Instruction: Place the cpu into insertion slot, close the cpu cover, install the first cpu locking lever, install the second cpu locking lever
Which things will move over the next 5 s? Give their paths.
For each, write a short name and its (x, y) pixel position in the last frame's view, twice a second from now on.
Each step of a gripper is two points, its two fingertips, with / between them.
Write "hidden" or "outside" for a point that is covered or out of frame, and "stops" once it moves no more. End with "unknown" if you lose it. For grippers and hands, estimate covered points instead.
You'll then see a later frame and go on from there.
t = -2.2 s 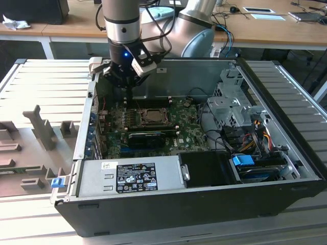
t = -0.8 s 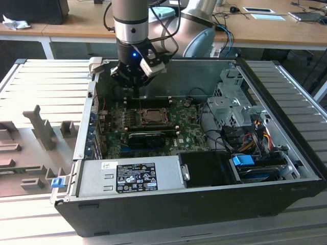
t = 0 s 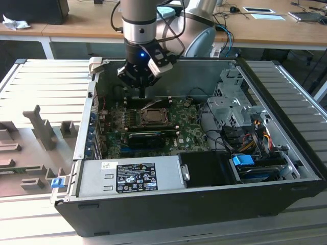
gripper: (143, 101)/(143, 101) (148, 100)/(148, 100) (150, 100)/(150, 100) (151, 101)/(150, 101) (151, 102)/(151, 102) (153, 104)/(153, 104) (155, 105)/(155, 105) (155, 106)/(155, 106) (157, 106)/(157, 106) (159, 108)/(159, 108) (159, 110)/(159, 110)

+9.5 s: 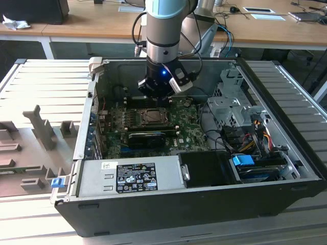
gripper: (160, 108)/(160, 108) (161, 111)/(161, 111) (161, 108)/(161, 108) (161, 109)/(161, 110) (162, 113)/(161, 113) (161, 115)/(160, 115) (161, 118)/(161, 118) (162, 120)/(161, 120) (161, 122)/(161, 122) (156, 123)/(155, 123) (154, 124)/(154, 124)

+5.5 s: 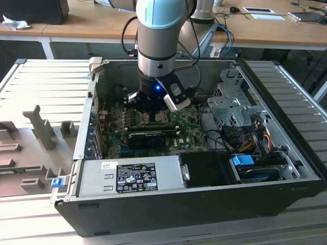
gripper: (153, 124)/(153, 124) (150, 125)/(150, 125) (149, 126)/(149, 126) (148, 127)/(148, 127) (147, 127)/(147, 127) (146, 128)/(146, 128) (145, 129)/(145, 129) (142, 130)/(142, 130) stops

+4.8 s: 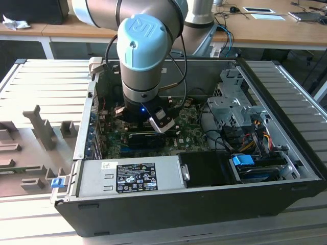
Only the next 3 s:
gripper: (142, 130)/(142, 130) (142, 129)/(142, 129) (142, 129)/(141, 129) (142, 128)/(141, 128) (141, 126)/(141, 126) (141, 124)/(141, 124) (141, 122)/(141, 122)

